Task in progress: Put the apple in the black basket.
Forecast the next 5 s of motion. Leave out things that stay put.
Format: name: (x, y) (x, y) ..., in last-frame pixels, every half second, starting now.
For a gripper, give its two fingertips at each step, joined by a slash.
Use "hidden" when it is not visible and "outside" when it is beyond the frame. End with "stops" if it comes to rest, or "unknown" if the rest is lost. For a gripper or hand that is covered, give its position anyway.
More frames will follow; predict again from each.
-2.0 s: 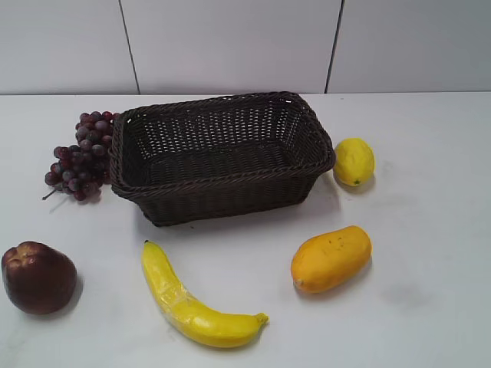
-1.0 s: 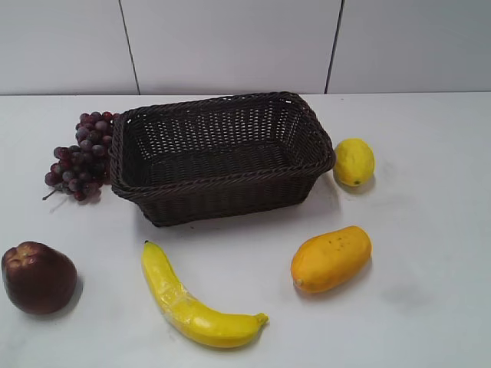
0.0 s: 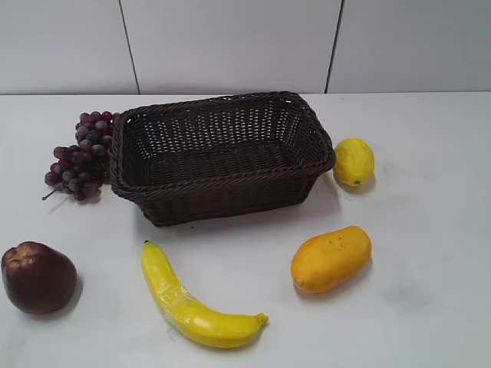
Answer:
dark red apple: (39, 278) (39, 278) (39, 278) (39, 278) (39, 278) (38, 279) (38, 283) (40, 241) (43, 140) (56, 64) (109, 91)
robot's left gripper: outside outside outside outside/(15, 227) outside/(34, 255) (6, 263)/(47, 278) (12, 272)/(51, 285) (6, 252)/(44, 265) (5, 109)/(44, 123) (26, 35)/(66, 51) (141, 54)/(174, 74)

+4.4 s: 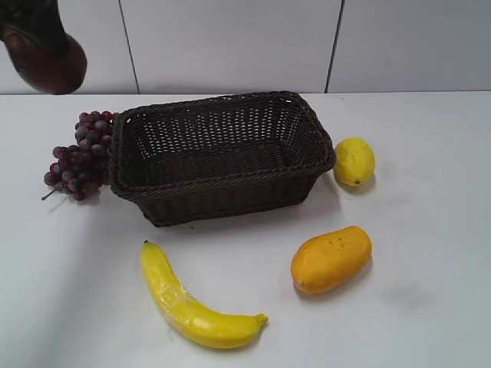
dark red apple: (45, 58) (99, 86) (152, 113) (205, 141) (209, 150) stops
robot's left gripper: (10, 39)/(50, 53) (122, 47)/(156, 67) (177, 96)/(206, 116) (194, 125)/(222, 141) (199, 133)/(226, 150) (196, 133)/(229, 152) (187, 70)/(224, 86) (114, 14)/(157, 23) (5, 24)/(54, 28) outside outside

